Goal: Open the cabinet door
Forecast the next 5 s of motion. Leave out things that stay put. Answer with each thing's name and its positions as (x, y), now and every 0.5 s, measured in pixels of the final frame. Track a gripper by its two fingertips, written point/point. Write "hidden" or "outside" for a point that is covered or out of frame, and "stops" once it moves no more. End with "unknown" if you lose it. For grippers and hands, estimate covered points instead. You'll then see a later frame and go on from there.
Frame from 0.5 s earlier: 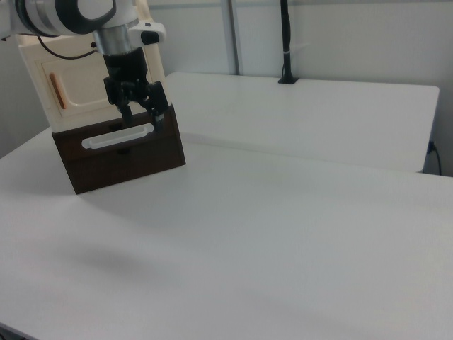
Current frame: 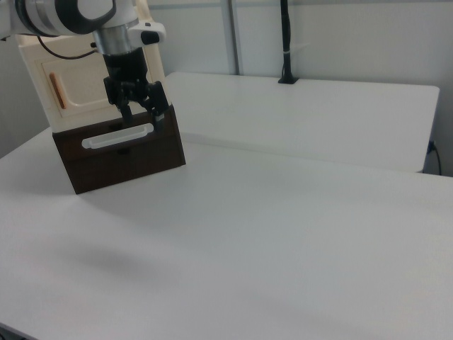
gripper: (159, 130)/(131, 124) (160, 130)/(132, 124) (148, 116)/(118, 114) (103, 101)/(70, 103) (82, 94)/(50, 100) (72, 89)/(50, 93) (61, 90)/(55, 91) (60, 93)/(55, 94) (80, 105)/(57, 107) (88, 82)/(50, 85) (49, 60)/(11, 65)

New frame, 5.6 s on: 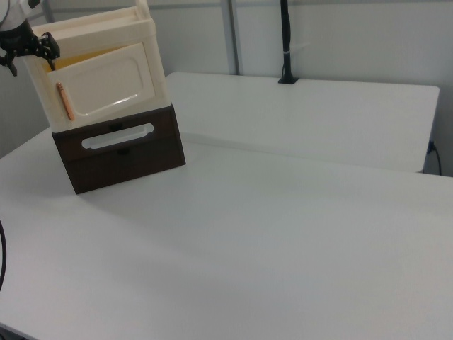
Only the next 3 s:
cream cabinet door with orange handle: (103, 85) (134, 89) (143, 89) (149, 89) (146, 90) (144, 90) (142, 90)
gripper: (52, 69)/(16, 73) (101, 80)/(66, 83) (114, 93)/(78, 96) (133, 111)/(100, 113) (142, 118)/(109, 120) (161, 123)/(129, 122) (168, 125)/(136, 122)

